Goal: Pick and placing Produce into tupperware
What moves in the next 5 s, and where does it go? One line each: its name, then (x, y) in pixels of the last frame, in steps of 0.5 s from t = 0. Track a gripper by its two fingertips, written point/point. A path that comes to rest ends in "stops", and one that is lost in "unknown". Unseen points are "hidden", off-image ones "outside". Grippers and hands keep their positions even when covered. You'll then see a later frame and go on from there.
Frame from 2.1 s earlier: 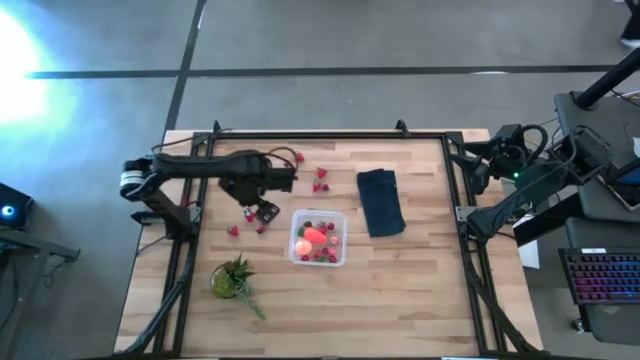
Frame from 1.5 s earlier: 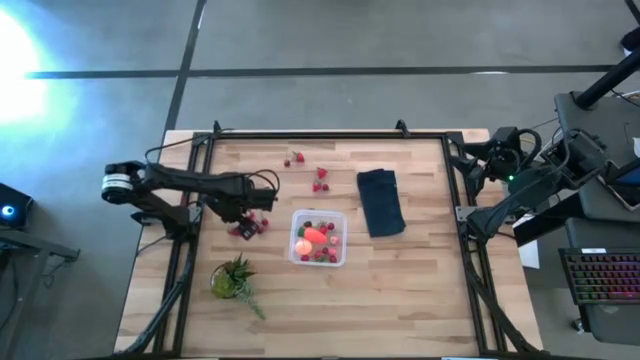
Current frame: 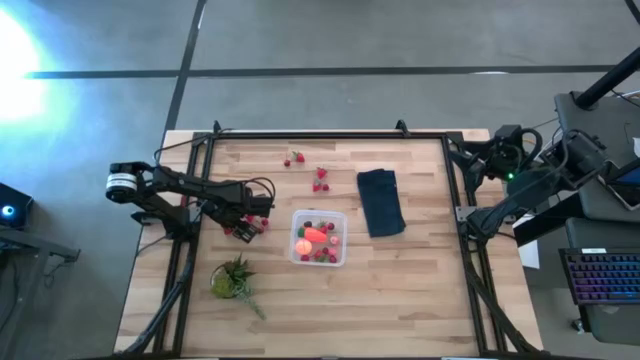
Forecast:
red strawberry: (229, 230) (232, 227) hidden hidden (317, 246) stops
robot's left gripper: (228, 224)/(238, 233) (231, 226)/(237, 232) (253, 215)/(259, 220) (309, 225)/(311, 232) (314, 222)/(319, 236) (241, 203)/(256, 211) (244, 212)/(260, 213) (245, 211)/(261, 212) (249, 212)/(260, 212) (252, 211)/(259, 211) (265, 204)/(269, 205)

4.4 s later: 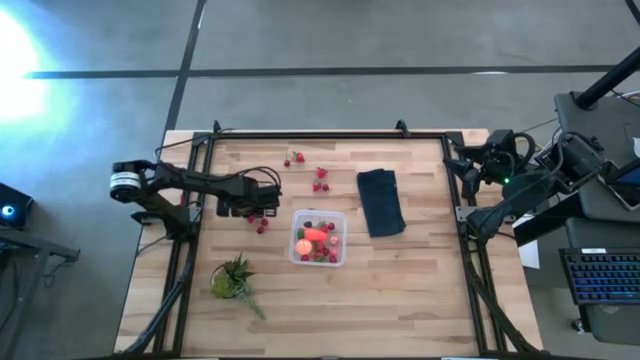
robot's left gripper: (251, 212)/(259, 212) (259, 207)/(264, 208) (250, 204)/(255, 206) (248, 229)/(255, 239) (248, 229)/(248, 242) (247, 227)/(241, 240) (251, 226)/(248, 239) (241, 222)/(238, 235) (241, 229)/(247, 240) (240, 232)/(247, 243) (249, 223)/(259, 232)

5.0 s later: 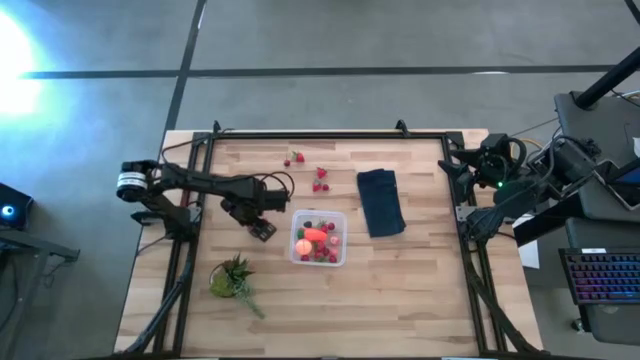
robot's left gripper: (249, 223)/(259, 232) (261, 217)/(268, 227) (255, 214)/(249, 226) (252, 215)/(243, 225) (254, 226)/(244, 235) (258, 228)/(248, 237) (260, 228)/(254, 236) (256, 227)/(253, 235) (256, 225)/(253, 233) (282, 209)/(279, 217) (320, 234)/(317, 242)

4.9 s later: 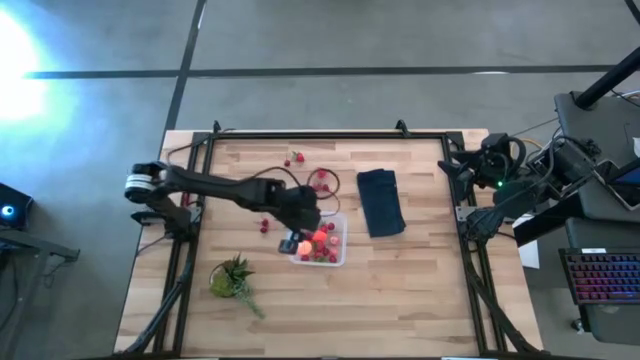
dark red cherry: (264, 222) (264, 222) (264, 222) (264, 222) (264, 222) hidden hidden hidden hidden (325, 229) (325, 229)
robot's left gripper: (316, 231)/(313, 239) (320, 229)/(316, 246) (263, 215)/(263, 229) (263, 216)/(272, 219) (263, 218)/(272, 221) (266, 221)/(276, 224) (270, 221)/(275, 223) (299, 208)/(302, 211) (315, 232)/(317, 240) (269, 212)/(266, 224) (267, 221)/(262, 230)

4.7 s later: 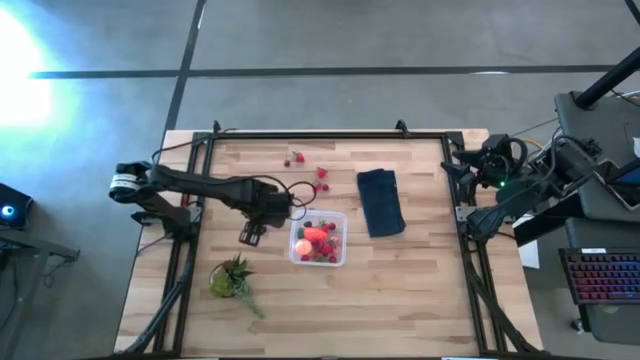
dark red cherry: (263, 229) hidden hidden hidden hidden hidden (316, 225) stops
robot's left gripper: (269, 216)/(265, 226) (272, 222)/(268, 232) (270, 225)/(266, 234) (269, 227)/(267, 234) (278, 218)/(277, 222) (313, 213)/(312, 224) (319, 173)/(326, 185) (294, 156)/(305, 163) (280, 157)/(289, 164) (285, 153)/(296, 159) (284, 157)/(295, 162)
robot's right gripper: (441, 163)/(451, 153) (440, 163)/(451, 154) (440, 163)/(451, 154) (441, 161)/(452, 152) (441, 161)/(452, 152) (441, 161)/(451, 153) (444, 161)/(454, 151) (449, 153)/(459, 143) (450, 150)/(461, 141) (455, 144)/(465, 137) (454, 145)/(465, 137)

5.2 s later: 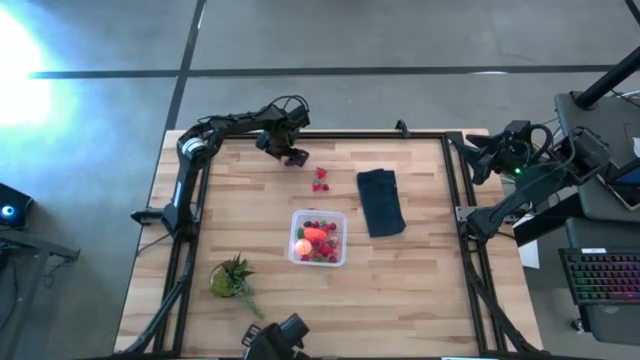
dark red cherry: (287, 163) (286, 161) hidden hidden hidden hidden (315, 241) stops
robot's left gripper: (284, 158)/(294, 163) (288, 159)/(292, 161) (298, 165)/(300, 167) (307, 225)/(307, 229) (309, 206)/(312, 220) (283, 159)/(292, 165) (307, 128)/(303, 141) (306, 139)/(302, 151) (305, 148)/(301, 160) (303, 152)/(299, 164) (302, 152)/(300, 158)
robot's right gripper: (454, 145)/(465, 137) (454, 145)/(465, 137) (454, 145)/(465, 137) (453, 148)/(463, 140) (449, 157)/(459, 149) (452, 151)/(462, 143) stops

